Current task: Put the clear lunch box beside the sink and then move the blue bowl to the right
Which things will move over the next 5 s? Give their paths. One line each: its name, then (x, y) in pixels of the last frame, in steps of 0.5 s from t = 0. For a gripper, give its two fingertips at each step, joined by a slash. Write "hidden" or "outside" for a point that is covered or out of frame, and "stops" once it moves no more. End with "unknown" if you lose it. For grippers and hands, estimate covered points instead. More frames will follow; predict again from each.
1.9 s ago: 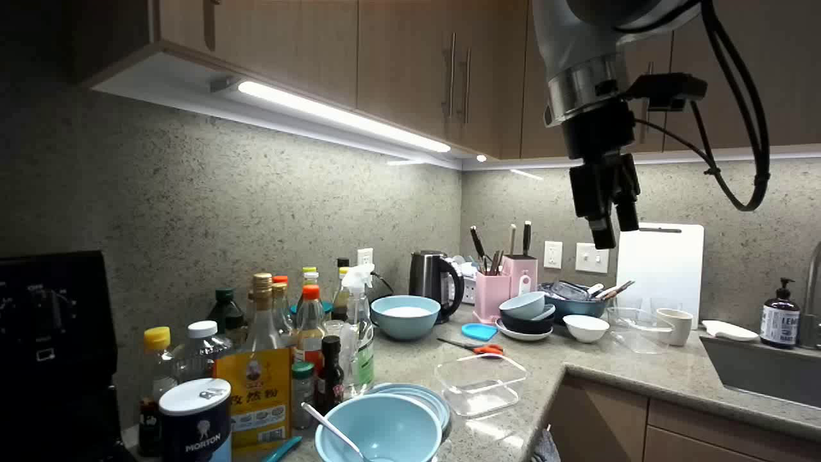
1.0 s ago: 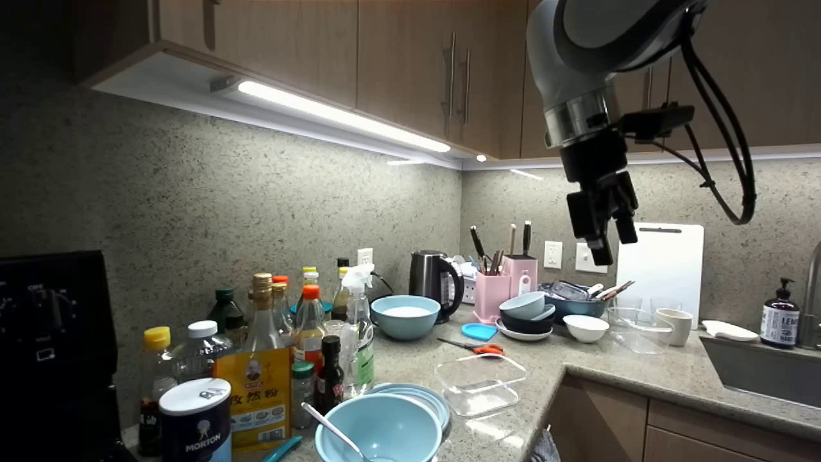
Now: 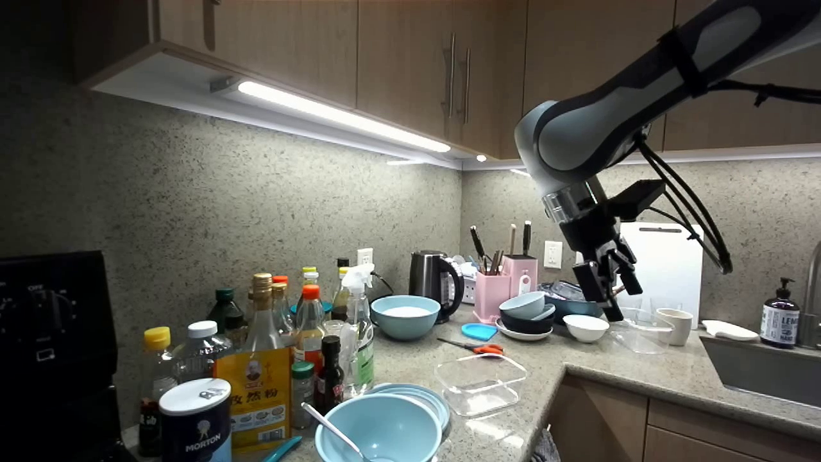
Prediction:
clear lunch box: (481, 384) (481, 384) (481, 384) (481, 384) (481, 384) (481, 384) (481, 384) (487, 385) (497, 385) (525, 371) (563, 370)
gripper: (636, 295)/(617, 320) (623, 350)/(600, 368) (613, 358)/(587, 374) (554, 362)/(516, 364) (553, 362)/(516, 365) (552, 366)/(519, 374) (545, 372)/(516, 379) (540, 382)/(527, 385) (538, 385)/(535, 385) (573, 376)/(569, 376) (604, 380)/(600, 380)

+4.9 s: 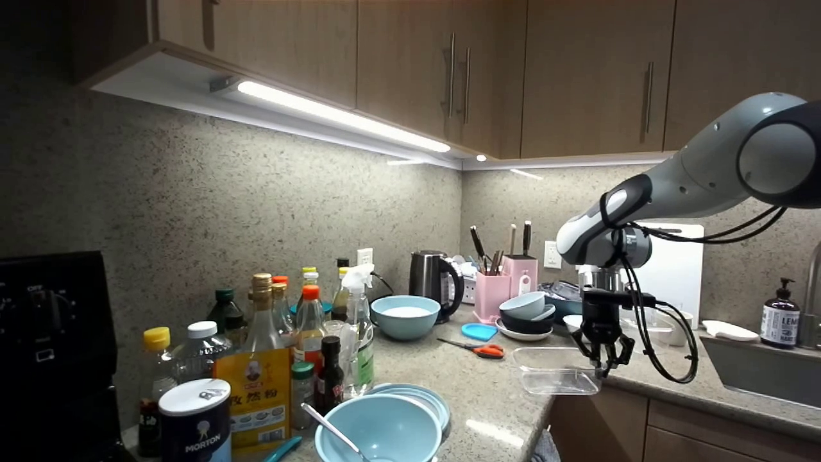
clear lunch box: (558, 371) (599, 366) (631, 363) (648, 363) (670, 364) (680, 369) (677, 369) (668, 361) stops
gripper: (605, 380)/(601, 380) (628, 373)/(624, 372) (687, 379)/(682, 378) (693, 375)/(689, 374) (732, 376)/(726, 375) (747, 391)/(722, 388) (743, 391)/(719, 389) (719, 375)/(713, 374) (713, 372)/(706, 371) (727, 384)/(696, 380) (728, 354)/(682, 350)

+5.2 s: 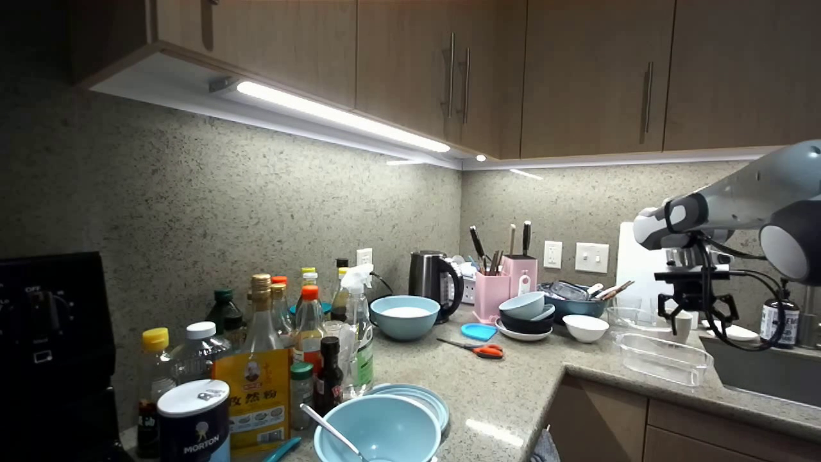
gripper: (724, 338)/(679, 335) (685, 313)/(641, 313) (634, 315)/(595, 326) (627, 317)/(588, 329) (532, 301)/(500, 316) (501, 299)/(473, 319) (462, 317)/(431, 333) (441, 328)/(409, 344) (424, 369)/(388, 382) (422, 406)/(386, 419) (415, 410)/(398, 414)

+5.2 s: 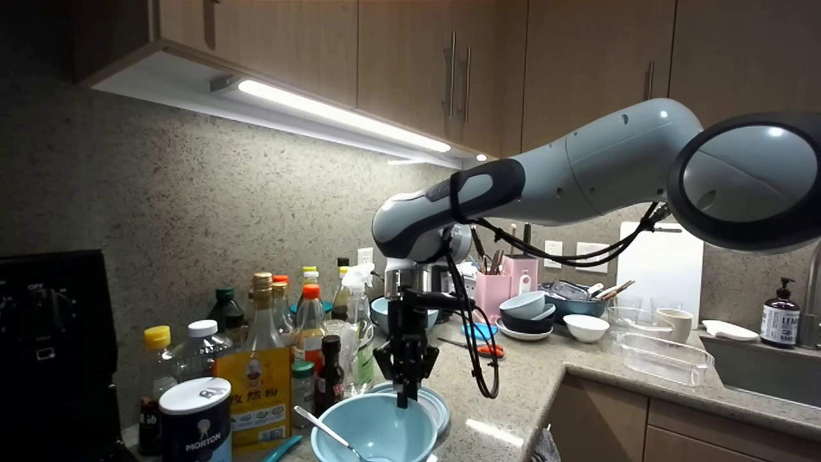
light blue bowl: (375, 436) (359, 433) (362, 433) (363, 434) (373, 431) (377, 421) (381, 399) (404, 393) (421, 389) (424, 384) (440, 374)
metal spoon: (339, 439) (339, 425) (342, 427) (343, 430) (352, 420) (365, 405) (366, 395) (378, 396) (392, 401) (400, 400) (418, 390)
round light blue lid: (405, 409) (405, 409) (405, 409) (405, 409) (405, 408) (408, 402) (410, 398) (413, 394) (415, 389) (416, 383) (417, 377)
gripper: (412, 407)/(404, 408) (410, 402)/(406, 402) (411, 404)/(391, 407) (424, 402)/(388, 412) (425, 423)/(397, 432) (416, 413)/(406, 416) (421, 383)/(419, 384) (443, 376)/(440, 377) (463, 380)/(460, 381) stops

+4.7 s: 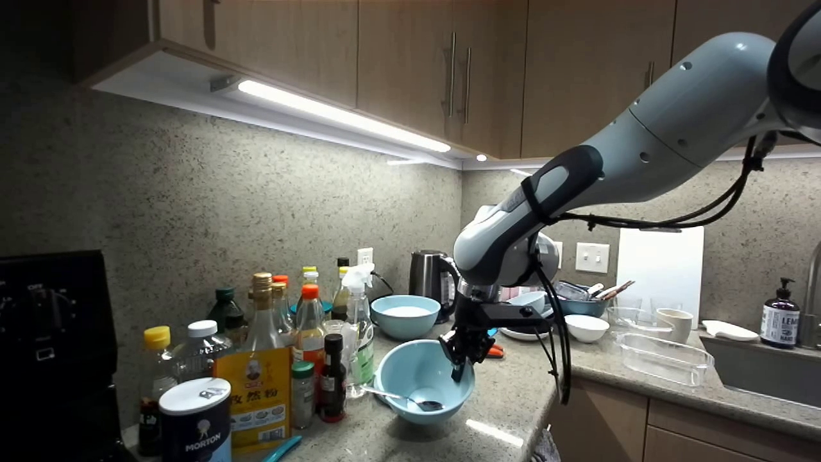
light blue bowl: (425, 381) (454, 368) (494, 367) (493, 369) (493, 371) (498, 372) stops
metal spoon: (403, 398) (433, 383) (477, 379) (477, 378) (476, 376) (476, 369) stops
gripper: (459, 380)/(457, 380) (489, 369)/(487, 369) (529, 375)/(526, 374) (525, 382)/(522, 382) (529, 384)/(525, 383) (543, 397)/(530, 394) (556, 402)/(521, 397) (553, 378)/(511, 376) (551, 340)/(510, 342) (538, 316)/(496, 314) (537, 318)/(495, 316)

